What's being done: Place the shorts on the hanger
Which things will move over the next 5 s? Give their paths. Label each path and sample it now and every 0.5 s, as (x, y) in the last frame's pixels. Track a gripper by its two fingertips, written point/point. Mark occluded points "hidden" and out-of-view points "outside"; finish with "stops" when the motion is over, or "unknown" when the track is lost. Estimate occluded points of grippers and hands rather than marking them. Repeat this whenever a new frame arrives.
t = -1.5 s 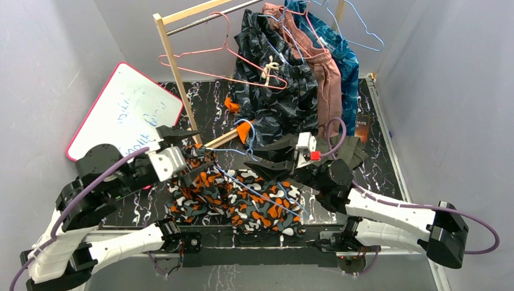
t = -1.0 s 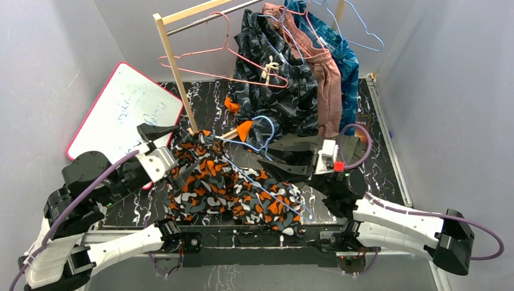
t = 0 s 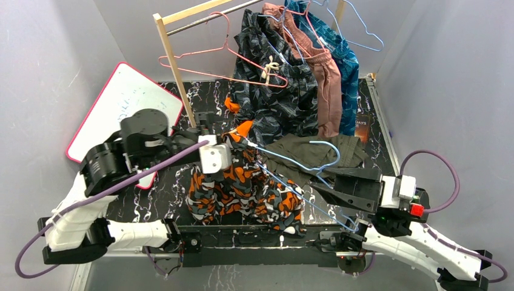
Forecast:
light blue wire hanger: (305, 182) (305, 184) (305, 185) (297, 182) (288, 179) (288, 189) (293, 209) (299, 221) stops
robot's left gripper: (233, 121)/(237, 153) (248, 146)/(248, 151) (249, 150)/(249, 153) (268, 158)/(267, 165) (264, 146)/(263, 170) (217, 130)/(223, 156) (247, 139)/(254, 157) (227, 148)/(241, 169) (243, 168)/(260, 186) (246, 172)/(263, 187) (250, 177)/(267, 192)
robot's right gripper: (311, 182)/(315, 166) (307, 187)/(310, 170) (307, 186)/(310, 169) (284, 178)/(287, 163) (285, 174)/(288, 159) (310, 174)/(315, 158) (316, 160)/(316, 160) (290, 143)/(293, 140) (295, 166)/(311, 168) (303, 200)/(320, 207) (306, 211)/(317, 215)

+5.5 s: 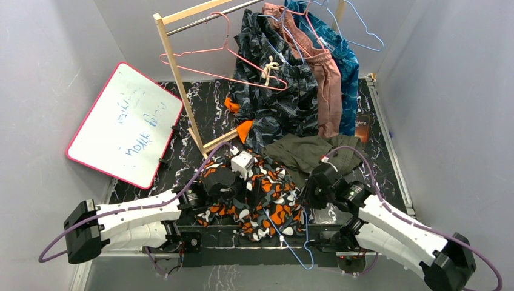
orange camouflage shorts: (249, 196) (249, 196) (249, 196) (249, 196) (249, 196) (249, 195) (249, 194) (249, 194) (249, 195) (249, 193) (247, 185)
light blue wire hanger: (288, 219) (288, 219) (288, 219) (290, 213) (293, 203) (291, 190) (289, 185) (288, 183) (288, 183) (287, 182) (283, 173)
robot's left gripper: (248, 180)/(266, 193) (242, 180)/(261, 191) (243, 182)/(262, 192) (244, 184)/(263, 195) (243, 178)/(262, 188) (243, 168)/(263, 180) (259, 173)/(269, 181) (267, 165)/(280, 176) (268, 166)/(278, 174) (263, 164)/(275, 172) (239, 136)/(257, 147)
robot's right gripper: (297, 201)/(301, 202) (295, 192)/(309, 198) (296, 196)/(307, 205) (298, 193)/(299, 195) (298, 178)/(298, 178) (293, 163)/(293, 163) (289, 161)/(289, 161) (289, 161)/(289, 161) (288, 160)/(288, 160) (287, 161)/(287, 161) (287, 152)/(287, 152)

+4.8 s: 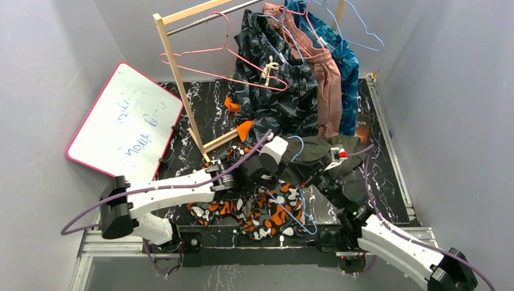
orange camouflage shorts: (249, 193) (245, 177) (244, 163) (240, 137) (239, 123) (244, 124) (246, 119) (247, 118) (246, 119) stops
light blue wire hanger: (287, 182) (279, 164) (277, 149) (289, 127) (291, 110) (285, 103) (283, 101) (281, 100) (281, 101) (281, 103) (284, 105)
robot's left gripper: (263, 163)/(276, 172) (227, 133)/(246, 144) (215, 123)/(235, 141) (205, 106)/(224, 132) (248, 118)/(261, 144) (243, 99)/(261, 121) (217, 80)/(243, 98) (212, 68)/(238, 88) (253, 83)/(277, 98) (238, 81)/(261, 92) (257, 89)/(257, 89)
robot's right gripper: (287, 161)/(287, 161) (288, 147)/(288, 147) (298, 133)/(298, 133) (329, 116)/(329, 116) (312, 103)/(312, 103) (311, 95)/(311, 95) (307, 93)/(307, 93) (305, 92)/(305, 92) (304, 91)/(304, 91) stops

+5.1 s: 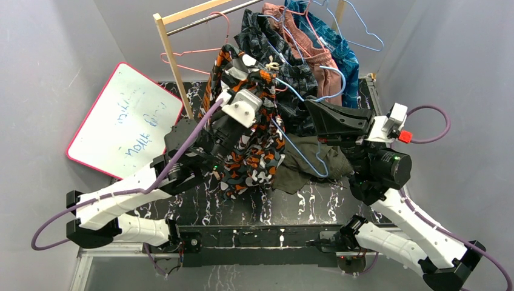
orange camouflage shorts: (245, 122) (252, 119) (251, 115) (251, 113) (267, 126) (274, 139) (271, 149) (268, 151) (264, 155) (261, 162) (257, 172)
light blue wire hanger: (285, 105) (287, 106) (295, 106) (303, 107) (316, 122) (316, 133) (303, 137) (295, 137) (290, 138) (288, 143) (277, 150)
robot's left gripper: (263, 88)/(263, 88) (288, 85)/(288, 85) (290, 117)/(290, 118) (261, 116)/(272, 157) (156, 85)/(178, 140) (288, 87)/(296, 132) (281, 92)/(285, 130) (279, 103)/(278, 133) (281, 113)/(281, 122) (278, 127)/(278, 136) (276, 145)/(276, 145)
robot's right gripper: (309, 97)/(309, 97) (310, 98)/(310, 98) (324, 101)/(324, 101) (339, 104)/(339, 104) (348, 119)/(348, 119) (331, 128)/(331, 128) (319, 131)/(319, 131) (313, 131)/(313, 131) (306, 133)/(306, 133) (297, 140)/(297, 140) (286, 146)/(286, 146)

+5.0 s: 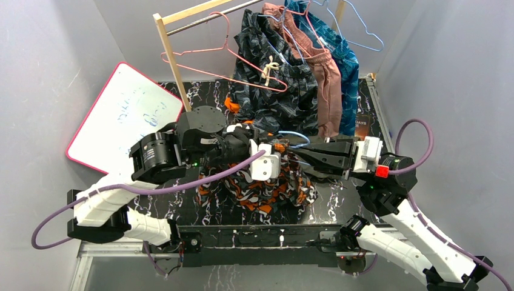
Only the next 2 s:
orange camouflage shorts: (257, 172) (255, 177) (254, 181) (251, 184) (237, 179)
light blue wire hanger: (277, 150) (273, 154) (272, 156) (267, 155) (249, 142)
robot's left gripper: (278, 141)/(278, 141) (275, 151)/(275, 151) (278, 156)/(278, 156) (274, 154)/(274, 154) (232, 138)/(232, 138)
robot's right gripper: (288, 143)/(288, 143) (284, 148)/(284, 148) (282, 151)/(283, 150) (291, 151)/(299, 128) (333, 160)/(346, 138)

